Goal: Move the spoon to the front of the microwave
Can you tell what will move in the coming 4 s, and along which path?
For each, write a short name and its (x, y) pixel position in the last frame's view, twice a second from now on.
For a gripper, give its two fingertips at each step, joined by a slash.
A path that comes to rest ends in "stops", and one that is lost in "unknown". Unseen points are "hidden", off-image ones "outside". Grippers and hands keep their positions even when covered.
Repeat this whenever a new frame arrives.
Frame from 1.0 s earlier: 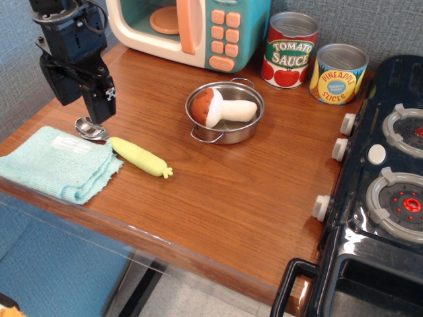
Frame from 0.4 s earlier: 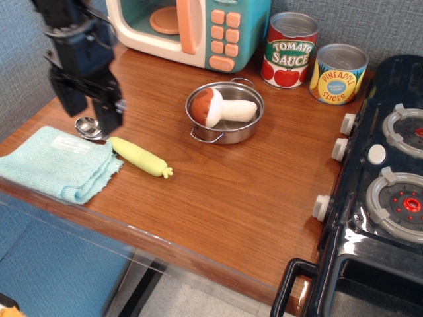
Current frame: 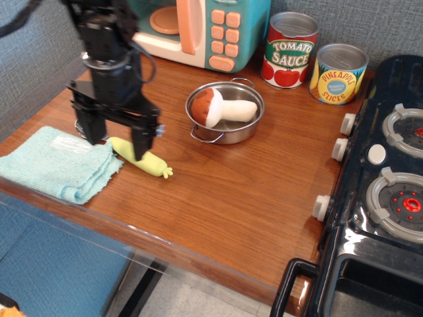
spoon with yellow-green handle: (126, 149) (126, 149) (128, 147) (148, 136) (152, 125) (138, 108) (123, 90) (104, 90) (100, 91)
black robot gripper: (94, 143)/(139, 160) (107, 153)/(158, 155) (117, 164)/(166, 161) (135, 163)/(178, 161) (135, 147)/(168, 148) (118, 123)/(143, 129) (102, 100)/(118, 109) (83, 99)/(102, 107) (76, 98)/(102, 109)

